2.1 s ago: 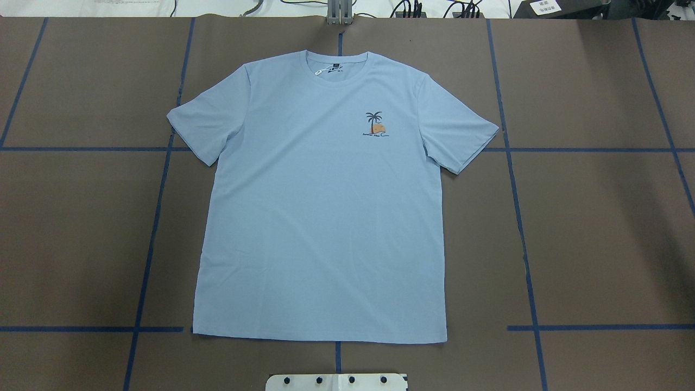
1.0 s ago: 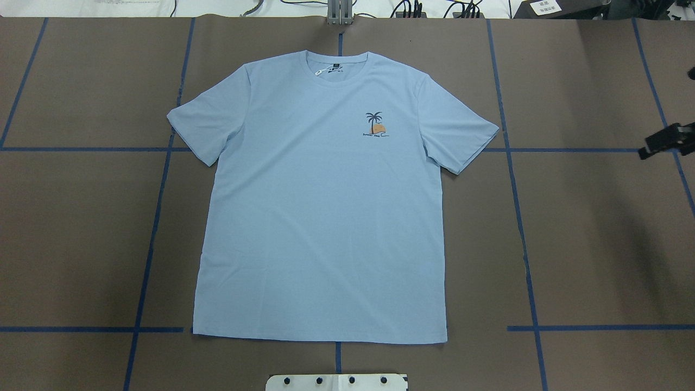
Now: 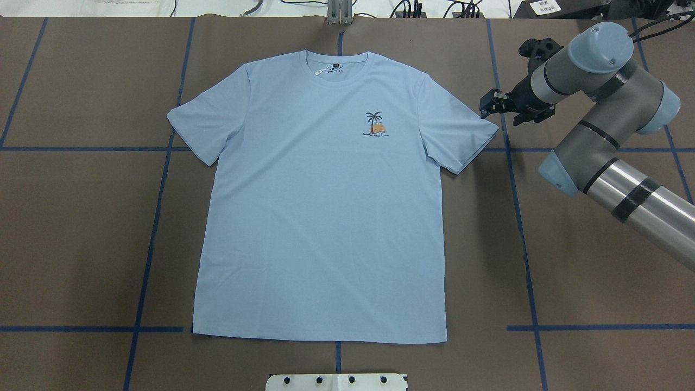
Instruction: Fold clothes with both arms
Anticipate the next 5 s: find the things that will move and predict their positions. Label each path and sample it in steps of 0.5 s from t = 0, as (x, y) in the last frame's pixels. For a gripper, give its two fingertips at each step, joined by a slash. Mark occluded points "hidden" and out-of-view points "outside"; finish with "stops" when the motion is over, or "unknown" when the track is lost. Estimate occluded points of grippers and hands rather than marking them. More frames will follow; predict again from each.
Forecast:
robot's left gripper: outside outside outside outside outside outside outside (27, 89)/(61, 88) (108, 118)/(138, 115) (142, 122)/(170, 117) (158, 116)/(185, 113)
robot's right gripper: (482, 116)/(513, 122) (479, 122)/(504, 126) (487, 124)/(488, 124) (443, 118)/(443, 118) (393, 116)/(393, 116) (382, 108)/(382, 108) (355, 94)/(378, 103) (356, 101)/(392, 116) (382, 114)/(418, 128) (400, 118)/(436, 133) (407, 118)/(442, 132)

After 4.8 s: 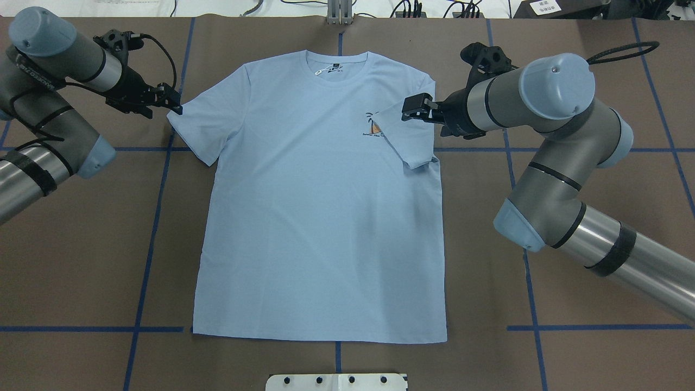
robot's left gripper: (153, 116)/(182, 112) (160, 118)/(187, 116) (166, 118)/(187, 116) (181, 114)/(182, 114) (181, 113)/(182, 113) (165, 110)/(185, 108) (164, 110)/(184, 109) (167, 112)/(186, 111) (183, 108)/(184, 107) (225, 109)/(226, 108) (257, 111)/(258, 110)

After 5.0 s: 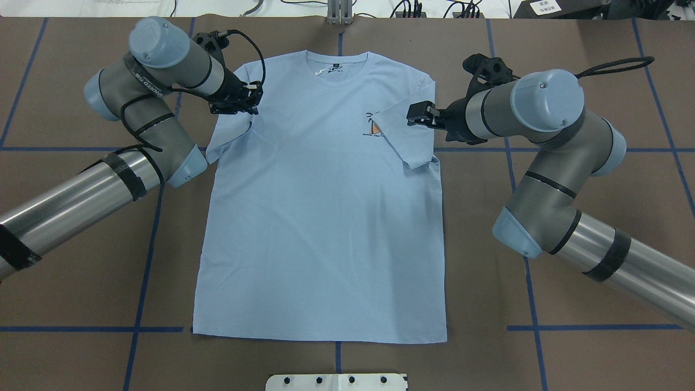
robot's left gripper: (257, 111)/(257, 111) (272, 103)/(272, 103) (272, 108)/(287, 99) (259, 133)/(290, 111) (261, 139)/(293, 118) (262, 144)/(294, 123) (261, 143)/(293, 122) (260, 142)/(292, 121) (265, 160)/(298, 139) (234, 264)/(272, 248) (209, 307)/(249, 291)
robot's right gripper: (410, 122)/(445, 136) (410, 123)/(445, 137) (409, 137)/(444, 150) (393, 218)/(433, 232) (403, 291)/(442, 313) (425, 318)/(461, 342) (430, 331)/(459, 351) (441, 341)/(442, 341) (439, 337)/(439, 337) (438, 335)/(438, 335) (438, 330)/(438, 330)

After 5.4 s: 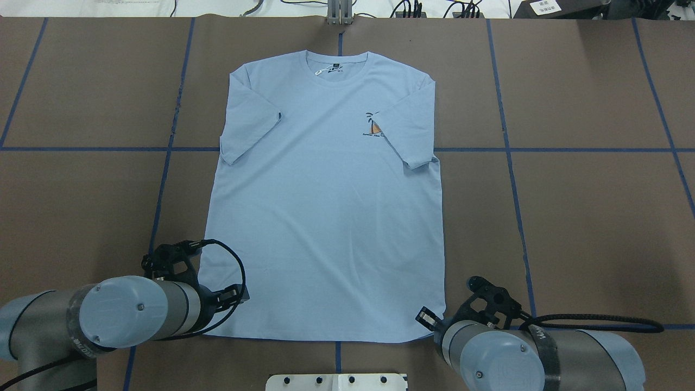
light blue T-shirt: (327, 201) (327, 201) (327, 201) (327, 201) (327, 201) (329, 204) (331, 213) (332, 202) (330, 166) (328, 153) (327, 141)
robot's left gripper: (198, 316)/(236, 302) (192, 320)/(224, 308) (189, 326)/(216, 316) (187, 333)/(209, 325) (201, 334)/(202, 334) (207, 342)/(207, 341) (217, 358)/(218, 358) (228, 302)/(228, 302) (216, 206)/(217, 206) (214, 142)/(214, 141) (219, 107)/(220, 107)
robot's right gripper: (439, 327)/(439, 327) (439, 327)/(439, 327) (438, 327)/(438, 327) (438, 326)/(438, 327) (439, 326)/(439, 326) (444, 323)/(445, 323) (463, 336)/(464, 336) (467, 292)/(467, 292) (455, 206)/(456, 206) (453, 136)/(453, 136) (434, 101)/(434, 101)

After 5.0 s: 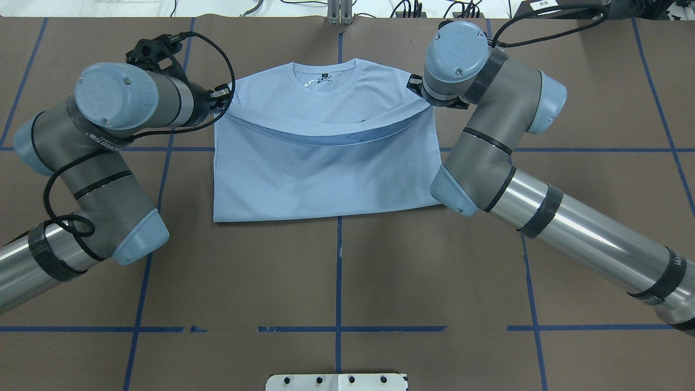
light blue T-shirt: (327, 141) (327, 139) (326, 136) (326, 135) (326, 135) (326, 135) (326, 135) (326, 135) (326, 135) (337, 149) (361, 179)
robot's left gripper: (219, 108)/(219, 108) (220, 95)/(220, 94) (218, 90)/(218, 89) (212, 89)/(213, 88) (201, 81)/(215, 73) (208, 77)/(223, 69) (207, 78)/(222, 69) (208, 77)/(223, 68) (205, 79)/(220, 70) (202, 80)/(218, 72) (210, 79)/(226, 70)
robot's right gripper: (435, 102)/(435, 102) (430, 93)/(430, 93) (428, 89)/(428, 89) (427, 88)/(428, 88) (414, 89)/(433, 97) (422, 150)/(443, 161) (431, 170)/(451, 182) (431, 178)/(452, 191) (432, 182)/(448, 192) (439, 181)/(440, 181) (460, 212)/(460, 212)

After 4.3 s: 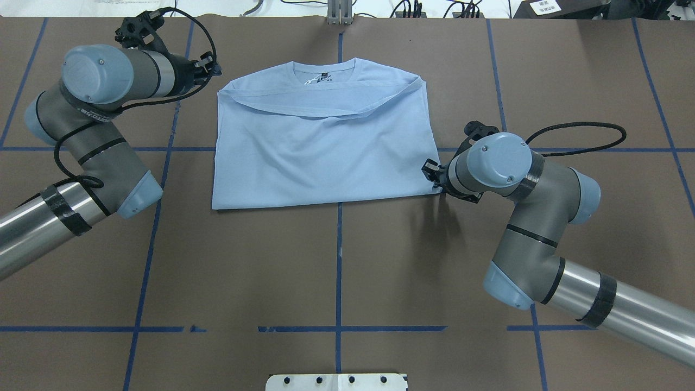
light blue T-shirt: (326, 135) (350, 165) (373, 195) (397, 243) (407, 267) stops
robot's left gripper: (203, 80)/(218, 72) (205, 79)/(220, 71) (215, 81)/(231, 72) (237, 102)/(253, 92) (248, 127)/(264, 114) (254, 187)/(271, 171) (266, 247)/(285, 233) (266, 261)/(285, 247) (263, 261)/(281, 248) (263, 259)/(278, 250) (260, 259)/(275, 250)
robot's right gripper: (439, 184)/(441, 185) (442, 180)/(443, 181) (472, 256)/(473, 257) (481, 370)/(482, 370) outside (453, 294)/(497, 318) (454, 205)/(495, 226) (453, 194)/(493, 214) (452, 194)/(492, 214) (449, 191)/(489, 212) (444, 188)/(484, 208)

